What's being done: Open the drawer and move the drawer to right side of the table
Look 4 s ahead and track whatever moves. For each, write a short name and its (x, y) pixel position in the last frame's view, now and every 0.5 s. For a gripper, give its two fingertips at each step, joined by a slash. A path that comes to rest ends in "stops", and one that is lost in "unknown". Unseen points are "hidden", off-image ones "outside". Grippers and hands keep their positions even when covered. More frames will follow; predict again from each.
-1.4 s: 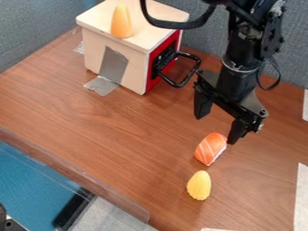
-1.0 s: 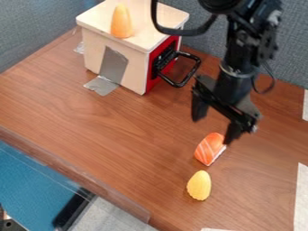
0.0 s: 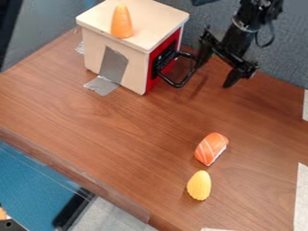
wooden drawer with red front: (141, 52) (141, 52) (141, 52) (141, 52) (153, 57) (166, 63) (182, 69) (198, 76) (208, 81)
black robot gripper: (197, 67)/(225, 87) (185, 73)/(208, 93) (177, 77)/(194, 95) (178, 82)/(187, 90) (192, 88)/(199, 94) (207, 91)/(214, 98) (220, 97)/(235, 107) (233, 104)/(257, 118) (241, 108)/(270, 124)

